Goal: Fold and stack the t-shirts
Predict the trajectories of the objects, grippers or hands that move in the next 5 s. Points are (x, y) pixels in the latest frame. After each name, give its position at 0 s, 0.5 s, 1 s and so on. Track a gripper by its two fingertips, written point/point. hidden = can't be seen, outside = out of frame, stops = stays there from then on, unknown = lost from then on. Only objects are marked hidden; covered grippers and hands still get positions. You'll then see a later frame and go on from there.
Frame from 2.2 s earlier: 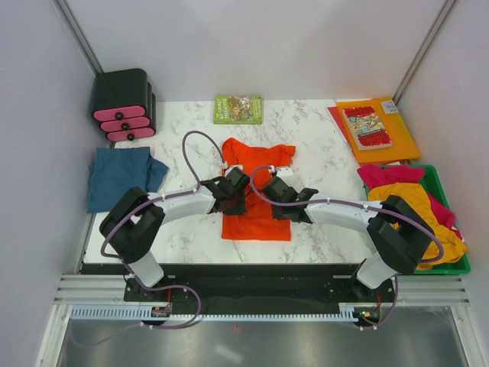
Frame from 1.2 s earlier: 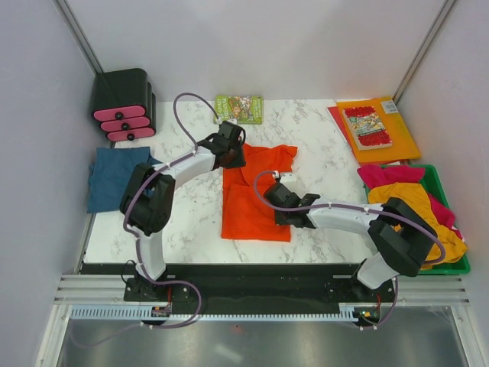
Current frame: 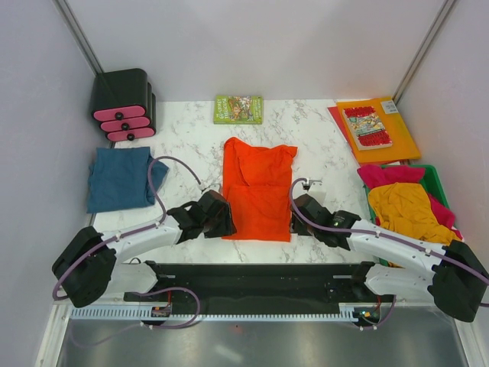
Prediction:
orange t-shirt: (258, 191) (258, 191) (258, 191) (258, 191) (258, 191) (258, 195) (260, 207) (260, 188) (260, 188) (260, 182) (261, 178)
robot's left gripper: (223, 231)/(235, 230) (222, 234)/(235, 232) (230, 235)/(230, 235) (230, 235)/(230, 235) (230, 235)/(230, 235) (229, 239)/(229, 239) (226, 252)/(226, 252) (232, 204)/(232, 204) (233, 172)/(233, 172) (235, 156)/(235, 156) (231, 147)/(237, 146)
robot's right gripper: (290, 224)/(301, 225) (290, 226)/(301, 226) (294, 236)/(305, 237) (285, 230)/(296, 231) (286, 235)/(296, 236) (288, 242)/(288, 242) (291, 253)/(291, 253) (295, 194)/(295, 194) (298, 170)/(298, 170) (293, 153)/(293, 153) (284, 148)/(284, 148)

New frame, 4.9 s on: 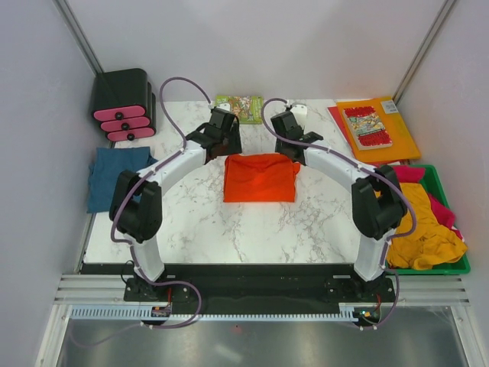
orange t-shirt: (261, 178) (261, 178) (261, 189) (263, 195) (264, 195) (262, 190) stops
robot's left gripper: (227, 150)/(239, 148) (242, 162)/(242, 162) (242, 193)/(242, 193) (241, 186)/(245, 186) (248, 179)/(251, 179) (243, 169)/(252, 169) (234, 190)/(245, 191) (215, 213)/(226, 214) (210, 213)/(219, 214) (206, 208)/(217, 209) (177, 178)/(186, 177)
robot's right gripper: (283, 146)/(291, 147) (277, 168)/(277, 168) (281, 186)/(281, 186) (277, 176)/(282, 176) (280, 178)/(283, 178) (280, 163)/(285, 163) (297, 159)/(312, 160) (329, 160)/(358, 166) (340, 171)/(367, 176) (341, 171)/(366, 179) (310, 161)/(337, 167)

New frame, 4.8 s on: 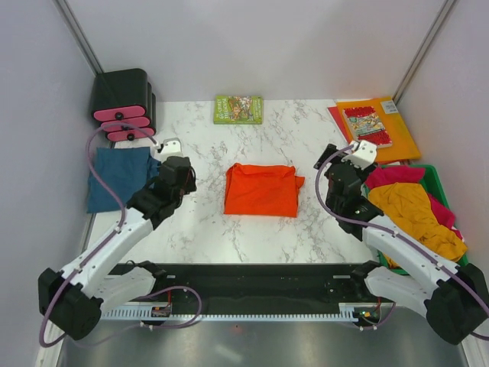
robot's left gripper: (180, 179)/(191, 177) (168, 183)/(177, 183) (155, 176)/(179, 174) (159, 175)/(183, 175) (160, 175)/(184, 175) (161, 175)/(184, 175) (172, 137)/(196, 142) (185, 181)/(204, 186) (191, 184)/(207, 188) (195, 186)/(210, 189) (216, 186)/(232, 188)
robot's right gripper: (327, 151)/(354, 161) (290, 181)/(317, 181) (292, 186)/(319, 185) (289, 188)/(316, 187) (263, 182)/(290, 177) (256, 181)/(285, 184) (243, 186)/(270, 185) (256, 171)/(279, 173) (237, 163)/(254, 162) (260, 176)/(260, 176) (264, 182)/(264, 182)

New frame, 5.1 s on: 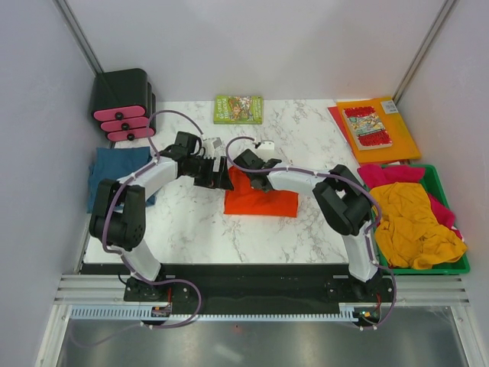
orange t-shirt: (262, 190) (262, 190) (262, 190) (263, 190) (256, 195) (255, 197) (253, 198) (247, 195) (226, 169) (198, 160) (157, 158)
robot's left gripper: (216, 187)/(232, 189) (224, 190)/(239, 189) (232, 195)/(244, 194) (236, 199)/(236, 199) (228, 202)/(228, 202) (226, 204)/(226, 204) (225, 204)/(225, 204) (219, 194)/(219, 194) (211, 154)/(211, 154) (182, 149)/(182, 149) (141, 144)/(141, 144)
robot's right gripper: (264, 182)/(264, 182) (264, 182)/(264, 182) (264, 182)/(264, 182) (264, 182)/(264, 182) (245, 180)/(253, 179) (251, 176)/(253, 176) (252, 175)/(260, 174) (252, 136)/(276, 138) (272, 158)/(295, 159) (274, 166)/(297, 167) (277, 178)/(299, 178)

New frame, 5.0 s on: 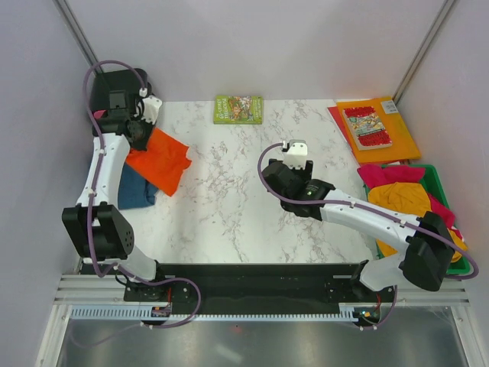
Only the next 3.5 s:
orange t-shirt: (158, 158) (143, 158) (128, 159) (130, 167) (127, 168) (124, 171) (124, 173) (125, 175)
robot's left gripper: (143, 145)/(143, 145) (126, 141)/(126, 141) (99, 151)/(99, 151) (101, 163)/(101, 163) (92, 169)/(92, 169) (73, 169)/(98, 175) (118, 177)/(118, 177) (129, 193)/(130, 193)
robot's right gripper: (277, 177)/(299, 178) (274, 178)/(296, 179) (272, 179)/(294, 180) (272, 181)/(293, 182) (275, 186)/(296, 187) (271, 192)/(292, 192) (258, 195)/(278, 195) (257, 195)/(278, 195)

